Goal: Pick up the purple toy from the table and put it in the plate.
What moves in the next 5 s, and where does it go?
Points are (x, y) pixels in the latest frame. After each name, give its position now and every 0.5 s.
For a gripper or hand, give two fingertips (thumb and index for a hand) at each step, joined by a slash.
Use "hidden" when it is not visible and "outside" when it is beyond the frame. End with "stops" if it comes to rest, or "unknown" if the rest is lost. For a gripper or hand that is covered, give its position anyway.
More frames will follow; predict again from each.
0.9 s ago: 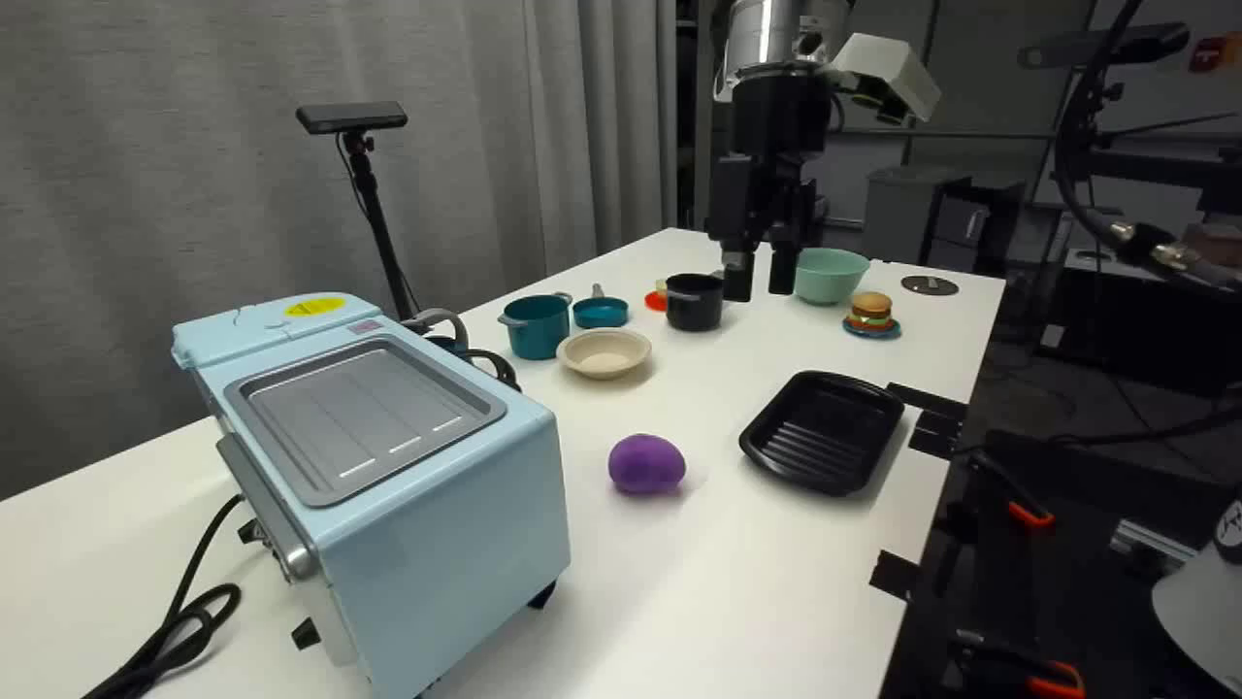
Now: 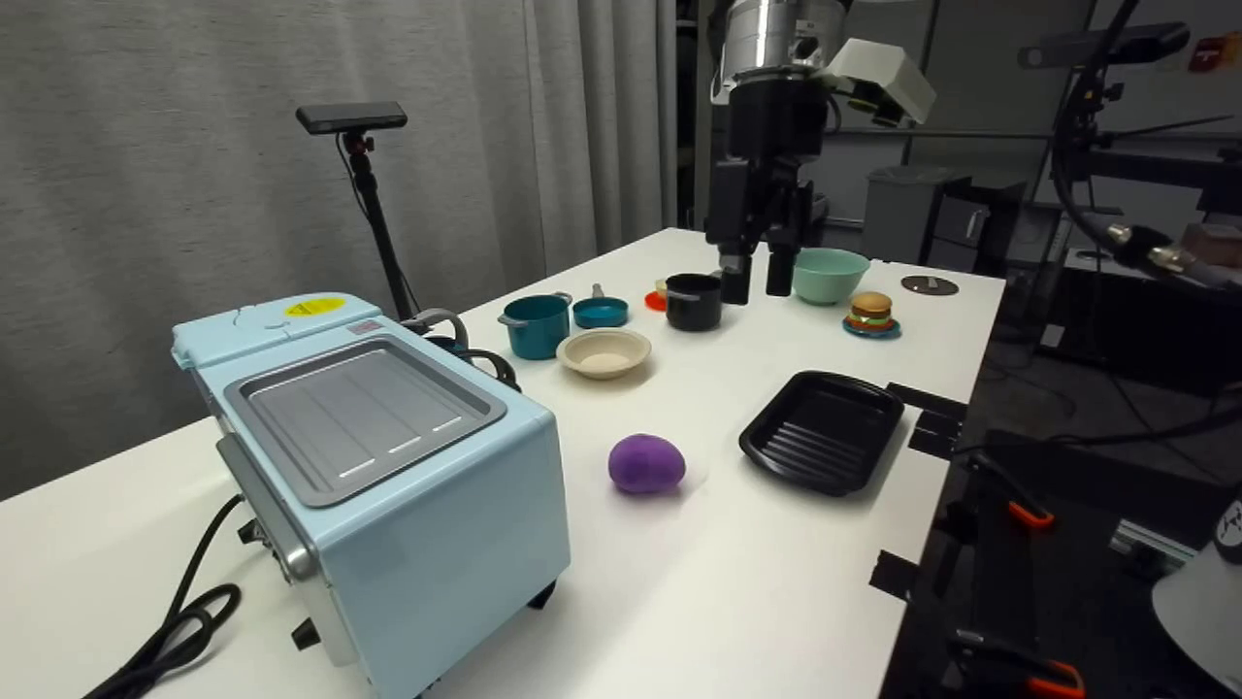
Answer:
purple plush toy: (646, 464) (646, 464) (646, 464) (646, 464) (656, 462) (623, 406) (571, 287) (570, 254) (597, 292) (617, 324) (626, 339)
black robot gripper: (734, 303)/(778, 295) (685, 339)/(727, 322) (634, 396)/(673, 369) (620, 445)/(657, 413) (635, 464)/(652, 441) (605, 406)/(618, 388) (557, 282)/(568, 272) (558, 248)/(570, 240) (584, 288)/(595, 280) (603, 320)/(614, 312) (599, 328)/(618, 318)
human hand: outside outside outside outside outside outside outside (1204, 246)/(1178, 278) (1212, 292)/(1179, 326) (1214, 316)/(1176, 351) (1215, 297)/(1176, 331)

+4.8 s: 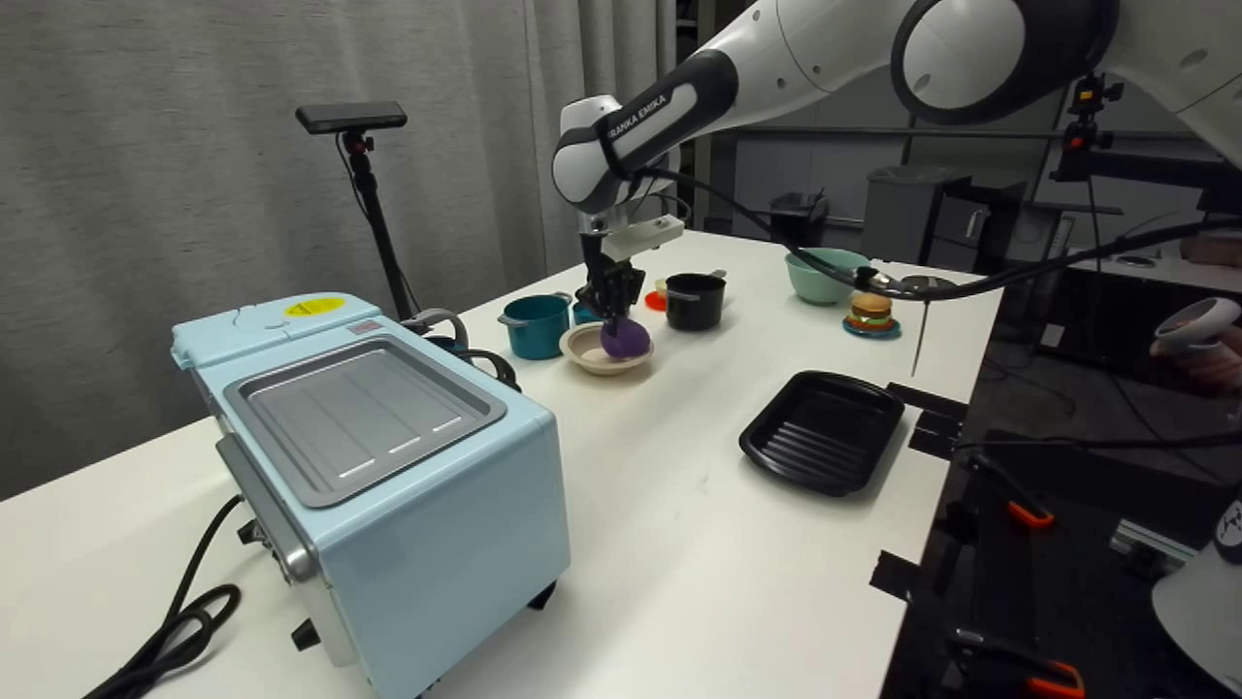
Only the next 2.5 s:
black robot gripper: (609, 334)/(621, 326) (582, 319)/(614, 306) (561, 300)/(608, 283) (558, 276)/(605, 261) stops
human hand: (1211, 315)/(1170, 351) (1222, 270)/(1186, 300) (1230, 237)/(1197, 262) outside outside outside

